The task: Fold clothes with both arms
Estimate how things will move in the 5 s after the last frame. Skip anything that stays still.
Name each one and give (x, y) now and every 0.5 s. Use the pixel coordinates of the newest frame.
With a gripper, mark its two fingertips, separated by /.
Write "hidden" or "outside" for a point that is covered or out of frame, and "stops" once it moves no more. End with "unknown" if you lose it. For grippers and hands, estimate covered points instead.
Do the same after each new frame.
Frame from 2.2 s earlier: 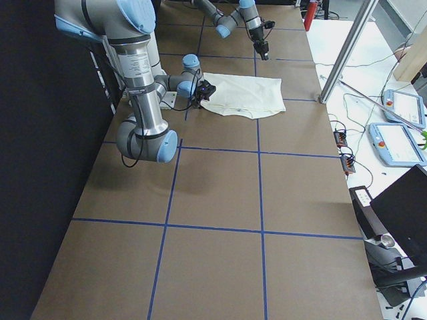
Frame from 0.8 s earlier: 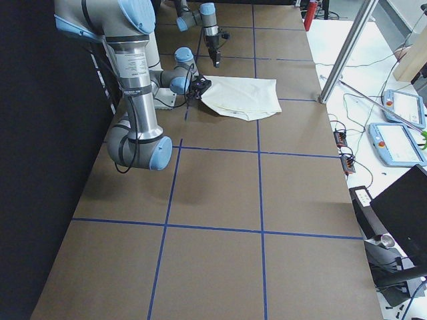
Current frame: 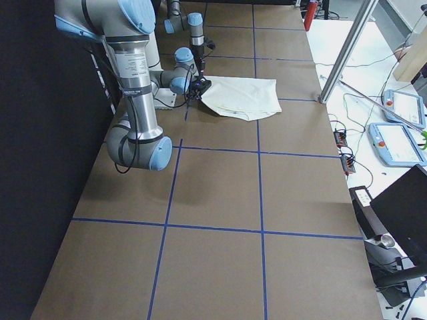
cream cloth garment: (242, 97) (242, 97) (242, 97) (242, 97) (237, 97) (233, 97) (232, 97) (240, 100) (242, 102) (245, 103) (246, 104)
robot's left gripper: (198, 74)/(200, 77) (196, 76)/(198, 78) (197, 76)/(199, 78) (197, 77)/(199, 78) (199, 74)/(199, 75) (193, 64)/(193, 64) (204, 58)/(204, 58) (225, 60)/(225, 60) (245, 69)/(245, 69) (254, 74)/(254, 74) (260, 66)/(261, 68)
robot's right gripper: (200, 100)/(200, 100) (200, 99)/(200, 100) (200, 100)/(200, 100) (200, 100)/(200, 100) (200, 99)/(200, 100) (193, 95)/(192, 95) (206, 91)/(205, 91) (235, 92)/(234, 92) (251, 99)/(251, 100) (257, 104)/(256, 105) (258, 106)/(258, 106)

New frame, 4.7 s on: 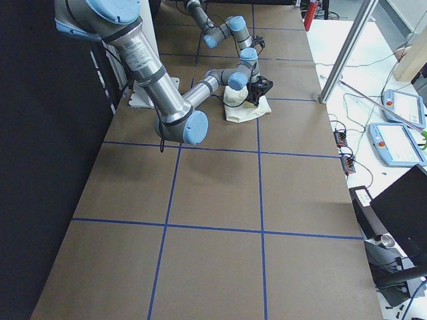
robot's left gripper: (257, 73)/(257, 74) (257, 63)/(258, 65) (246, 71)/(246, 71) (239, 79)/(239, 79) (225, 80)/(225, 80) (217, 75)/(217, 75) (230, 75)/(230, 75) (229, 86)/(229, 86) (231, 80)/(231, 80) (233, 72)/(233, 72) (243, 59)/(243, 59)
robot's right gripper: (257, 105)/(257, 106) (258, 106)/(258, 107) (258, 107)/(257, 107) (258, 106)/(258, 107) (258, 106)/(258, 106) (258, 107)/(258, 107) (268, 101)/(264, 106) (275, 94)/(266, 105) (274, 93)/(265, 104) (270, 93)/(261, 105) (255, 97)/(249, 105)

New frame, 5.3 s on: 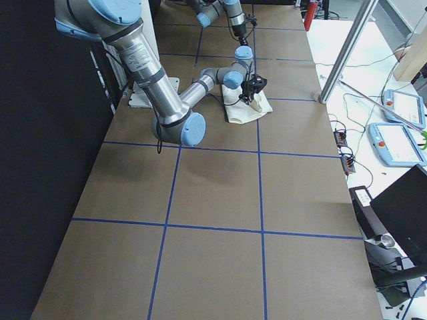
robot's right gripper: (252, 99)/(248, 105) (259, 101)/(253, 105) (264, 101)/(254, 107) (263, 101)/(255, 106) (260, 104)/(260, 104) (267, 106)/(266, 106) (275, 110)/(271, 114) (267, 95)/(257, 105) (256, 104)/(252, 108) (266, 111)/(266, 111) (289, 115)/(289, 115)

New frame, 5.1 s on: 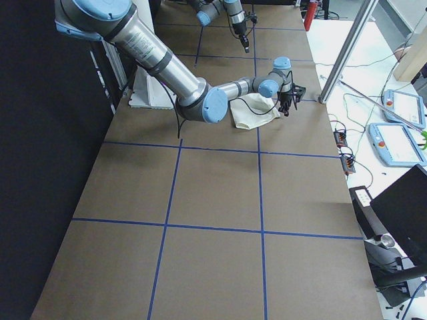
robot's left gripper: (248, 54)/(248, 54) (253, 68)/(253, 68) (258, 88)/(258, 88) (256, 97)/(256, 97) (259, 99)/(259, 100) (277, 89)/(277, 89) (281, 71)/(281, 71) (274, 36)/(274, 36) (269, 2)/(269, 2) outside outside
robot's right gripper: (292, 115)/(292, 115) (296, 120)/(296, 120) (292, 132)/(292, 132) (289, 134)/(289, 134) (287, 134)/(287, 134) (284, 135)/(284, 135) (288, 141)/(288, 141) (297, 167)/(297, 167) (292, 194)/(292, 194) (272, 197)/(273, 208) (267, 190)/(269, 212)

